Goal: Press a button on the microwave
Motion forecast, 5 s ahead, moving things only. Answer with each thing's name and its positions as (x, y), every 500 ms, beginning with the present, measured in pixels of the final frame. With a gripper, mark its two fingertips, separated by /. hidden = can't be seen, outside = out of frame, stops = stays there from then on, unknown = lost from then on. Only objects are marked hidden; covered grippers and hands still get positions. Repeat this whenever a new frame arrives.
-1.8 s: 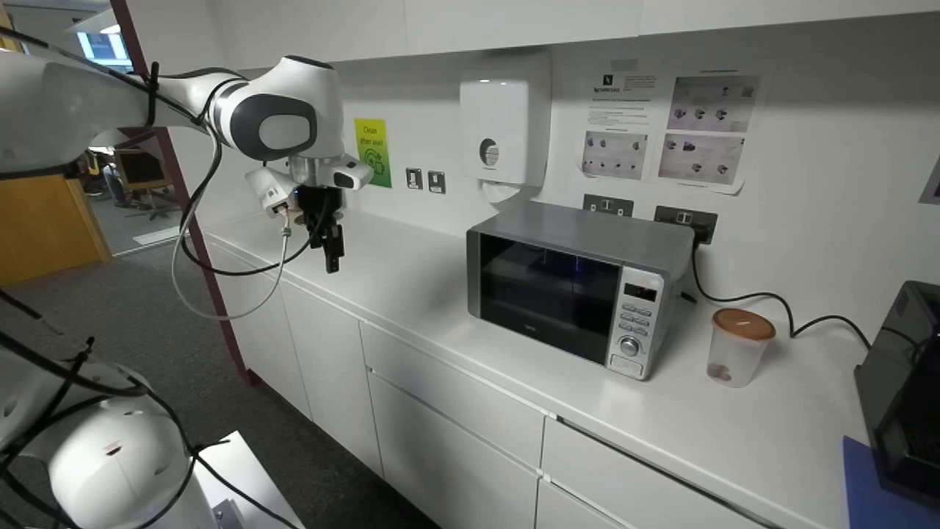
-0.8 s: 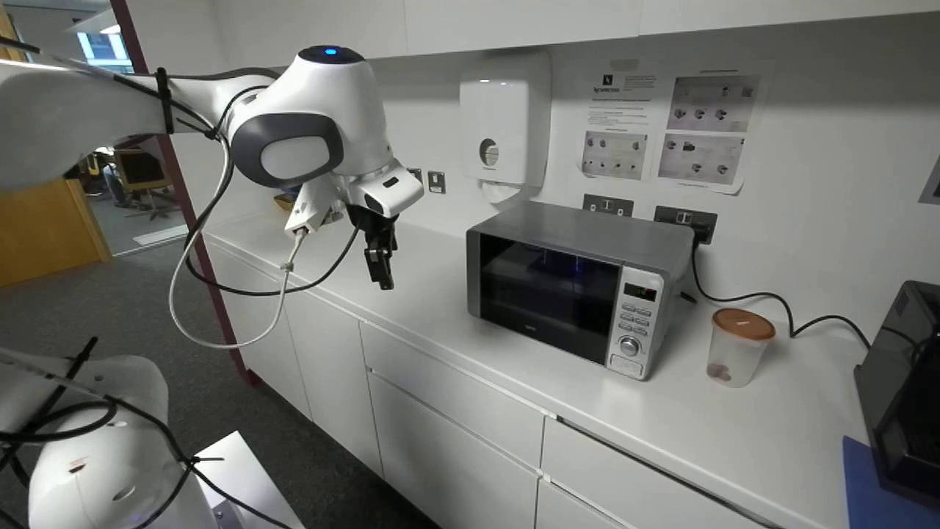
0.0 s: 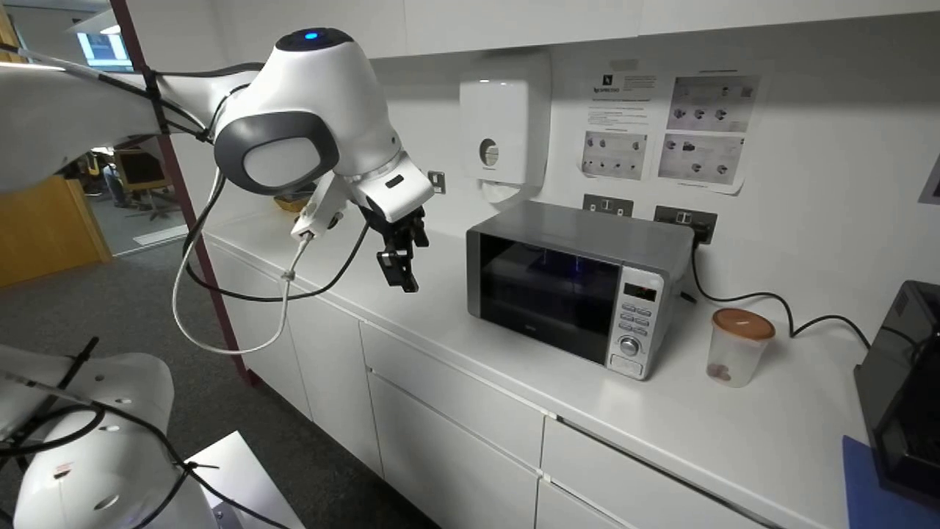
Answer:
gripper: (415, 290)/(425, 248) (465, 300)/(476, 253) (540, 343)/(559, 290) (556, 338)/(575, 286) (553, 349)/(573, 298) (552, 352)/(572, 301) (582, 357)/(608, 310) (616, 372)/(633, 322) (627, 386)/(631, 335) (647, 366)/(652, 315) (636, 355)/(640, 308)

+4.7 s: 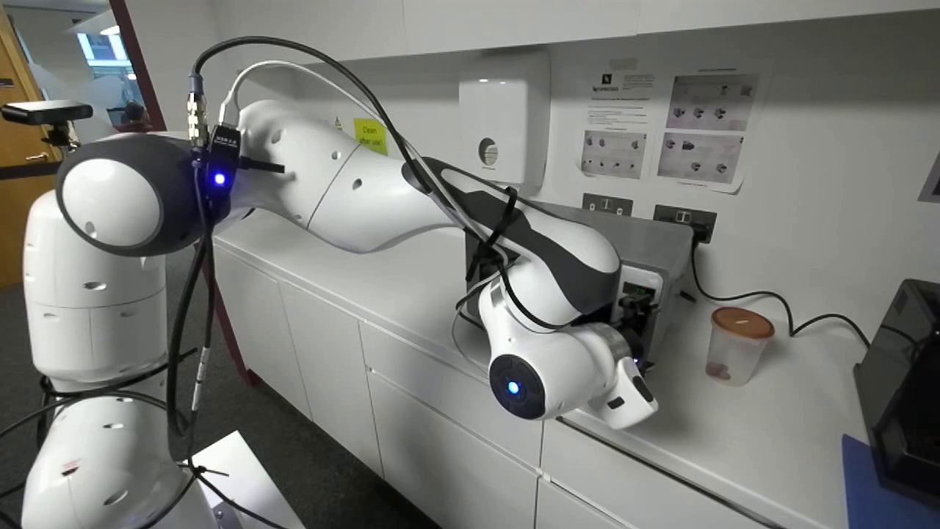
gripper: (647, 364)/(652, 313) (632, 347)/(636, 310) (630, 331)/(631, 323) (627, 329)/(627, 329) (625, 327)/(625, 327) (622, 325)/(622, 325) (621, 326)/(621, 326) (621, 327)/(621, 327) (617, 335)/(617, 335) (611, 327)/(611, 327) (607, 320)/(607, 320)

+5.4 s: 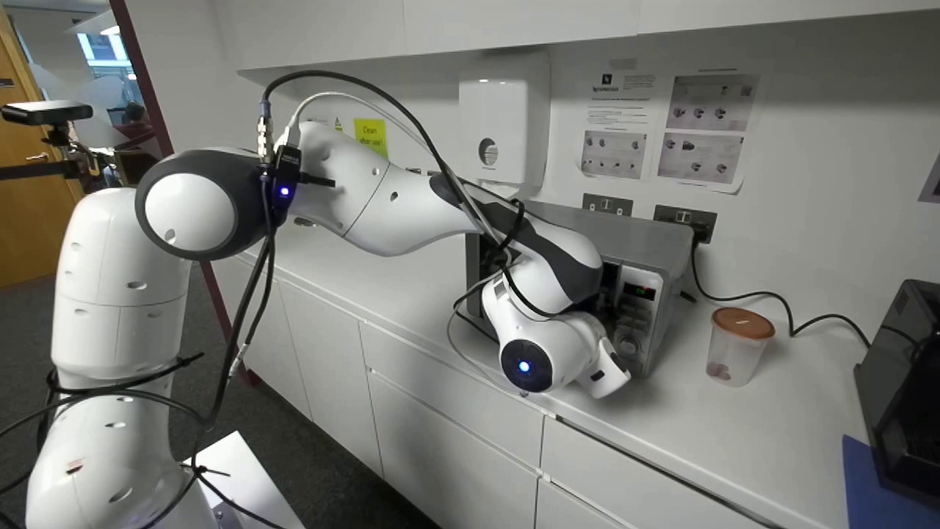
gripper: (614, 322)/(614, 322) (619, 320)/(619, 320) (622, 317)/(622, 317) (624, 319)/(624, 319) (624, 317)/(624, 317) (630, 320)/(630, 320) (629, 320)/(629, 320) (627, 320)/(627, 320) (614, 325)/(614, 325) (612, 325)/(612, 325) (584, 304)/(584, 304)

